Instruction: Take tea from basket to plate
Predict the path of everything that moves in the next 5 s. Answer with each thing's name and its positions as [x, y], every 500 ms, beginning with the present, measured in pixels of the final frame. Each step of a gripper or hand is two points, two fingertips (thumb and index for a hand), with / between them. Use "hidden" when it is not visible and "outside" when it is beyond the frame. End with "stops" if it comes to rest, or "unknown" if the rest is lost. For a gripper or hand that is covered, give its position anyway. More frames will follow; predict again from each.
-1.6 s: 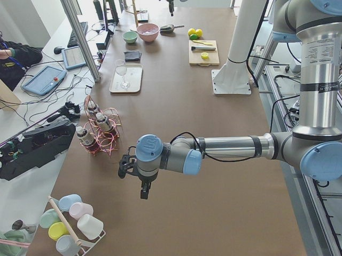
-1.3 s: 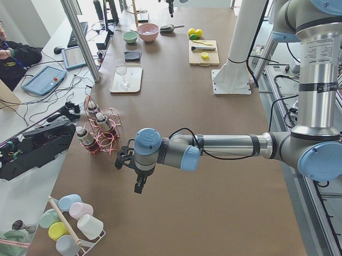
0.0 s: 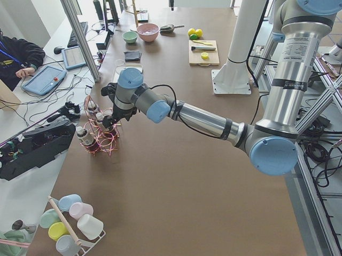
copper wire basket: [102, 130] [102, 130] [102, 130] [102, 130] [102, 130] [102, 130] [102, 130] [102, 129] [111, 118] [121, 107] [140, 101]
tea bottle with white cap: [95, 113] [95, 113] [95, 113] [95, 113] [95, 113] [95, 113] [95, 113] [95, 112] [102, 102] [111, 92] [130, 87]
tea bottle with white cap: [87, 139] [87, 139] [87, 139] [87, 139] [87, 139] [87, 139] [87, 139] [88, 138] [97, 128] [109, 119] [129, 112]
tea bottle with white cap: [106, 125] [106, 125] [106, 125] [106, 125] [106, 125] [106, 125] [106, 125] [106, 125] [116, 114] [127, 105] [146, 98]
human hand on the right: [24, 72]/[22, 76] [24, 71]/[22, 76] [24, 70]/[22, 76] [24, 69]/[23, 75] [26, 69]/[24, 75] [37, 56]/[36, 60] [50, 38]/[51, 41] [63, 22]/[66, 23] [65, 30]/[69, 26] [67, 37]/[72, 29] [68, 40]/[73, 32]
robot's left gripper: [109, 129]/[126, 121] [97, 108]/[116, 107] [89, 103]/[108, 103] [78, 99]/[98, 99] [76, 100]/[96, 100] [78, 101]/[96, 102] [80, 103]/[96, 104] [86, 106]/[91, 106] [85, 95]/[90, 95] [106, 81]/[110, 81] [128, 83]/[133, 83]

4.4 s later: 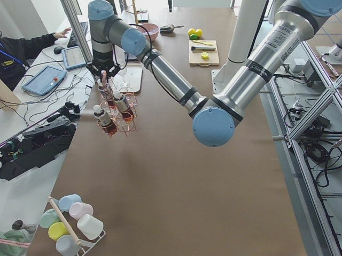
copper wire basket: [118, 109] [137, 102] [156, 96] [170, 89] [174, 82] [179, 75] [181, 73] stops
tea bottle with white cap: [107, 93] [126, 88] [145, 83] [160, 77] [165, 70] [171, 64] [173, 62] stops
tea bottle with white cap: [105, 120] [125, 113] [145, 106] [160, 98] [166, 90] [172, 81] [174, 78] stops
tea bottle with white cap: [123, 106] [142, 100] [160, 93] [174, 86] [179, 79] [184, 72] stops
human hand on the right: [66, 37]/[72, 28] [67, 40]/[73, 32] [69, 43]/[74, 35] [69, 45]/[75, 37] stops
robot's left gripper: [101, 83]/[106, 83] [123, 82]/[128, 82] [145, 79]/[149, 79] [160, 60]/[164, 60] [169, 50]/[173, 50] [174, 48]/[178, 49] [176, 47]/[179, 48] stops
robot's right gripper: [170, 13]/[169, 8] [170, 13]/[169, 8] [170, 13]/[169, 8] [170, 13]/[170, 9] [171, 13]/[171, 8] [171, 13]/[171, 9] [168, 15]/[170, 12] [162, 26]/[167, 23] [160, 36]/[166, 32] [159, 42]/[166, 38] [166, 50]/[173, 45]

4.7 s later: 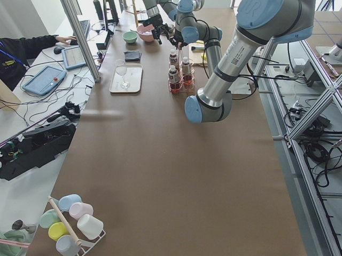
copper wire basket: [182, 73] [182, 73] [182, 73] [182, 73] [182, 73] [181, 73] [181, 73] [180, 73] [177, 76] [173, 78] [161, 89]
tea bottle with white cap: [174, 62] [174, 62] [174, 62] [173, 62] [173, 61] [169, 56] [162, 49] [156, 46] [148, 49] [140, 52] [135, 54]
tea bottle with white cap: [174, 79] [174, 79] [174, 79] [174, 79] [174, 79] [174, 80] [174, 80] [174, 80] [170, 84] [166, 87] [153, 99]
tea bottle with white cap: [186, 70] [186, 70] [186, 70] [186, 71] [186, 71] [186, 71] [186, 71] [186, 71] [182, 73] [179, 75] [167, 86]
robot's left gripper: [177, 50]/[180, 50] [177, 50]/[180, 50] [177, 49]/[180, 50] [177, 50]/[180, 50] [177, 50]/[180, 50] [177, 51]/[180, 51] [178, 51]/[181, 51] [179, 50]/[182, 51] [177, 50]/[181, 51] [169, 53]/[173, 53] [150, 64]/[154, 65]
robot's right gripper: [161, 45]/[169, 41] [168, 52]/[174, 47] [171, 55]/[176, 50] [172, 55]/[176, 52] [172, 54]/[174, 52] [167, 45]/[170, 43] [161, 35]/[164, 34] [155, 32]/[158, 32] [141, 37]/[144, 36] [135, 43]/[137, 42] [131, 46]/[132, 44]

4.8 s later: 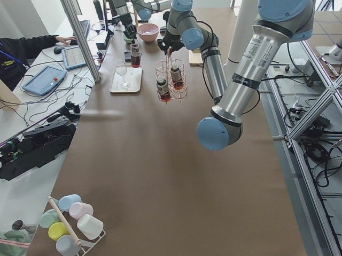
copper wire basket: [171, 79] [146, 104] [123, 125] [111, 128] [98, 130] [98, 132] [98, 133] [98, 135] [98, 137] stops
tea bottle with white cap: [135, 54] hidden hidden hidden [128, 61] stops
tea bottle with white cap: [164, 89] [138, 115] [114, 138] [98, 139] [82, 141] [83, 142] [84, 143] [84, 146] [84, 148] stops
tea bottle with white cap: [177, 77] [153, 100] [130, 120] [116, 124] [103, 127] [103, 128] [103, 128] [104, 131] [104, 133] stops
human hand on the right: [69, 44]/[76, 38] [69, 44]/[76, 38] [69, 44]/[76, 38] [69, 44]/[76, 38] [69, 44]/[76, 38] [52, 37]/[58, 32] [35, 31]/[40, 26] [25, 36]/[27, 34] [16, 42]/[15, 43] [8, 49]/[3, 53] [7, 49]/[3, 54]
robot's left gripper: [159, 58]/[163, 59] [132, 78]/[137, 78] [108, 99]/[114, 99] [88, 107]/[93, 108] [79, 104]/[84, 106] [75, 105]/[80, 107] [76, 110]/[80, 111] [75, 112]/[80, 114] [75, 114]/[80, 115] [73, 113]/[83, 115] [68, 109]/[88, 114]
robot's right gripper: [132, 45]/[134, 43] [129, 47]/[130, 45] [129, 49]/[129, 47] [128, 50]/[129, 48] [129, 51]/[129, 48] [127, 50]/[128, 45] [136, 44]/[137, 40] [155, 34]/[155, 28] [168, 20]/[169, 14] [171, 17]/[172, 12] [170, 17]/[170, 11]

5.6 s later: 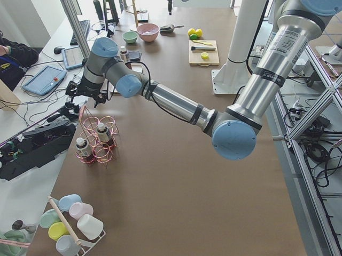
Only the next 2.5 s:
robot's left gripper: [72, 102]/[93, 107] [96, 115]/[112, 106] [104, 137]/[113, 121] [112, 162]/[115, 142] [126, 188]/[126, 167] [142, 194]/[141, 173]

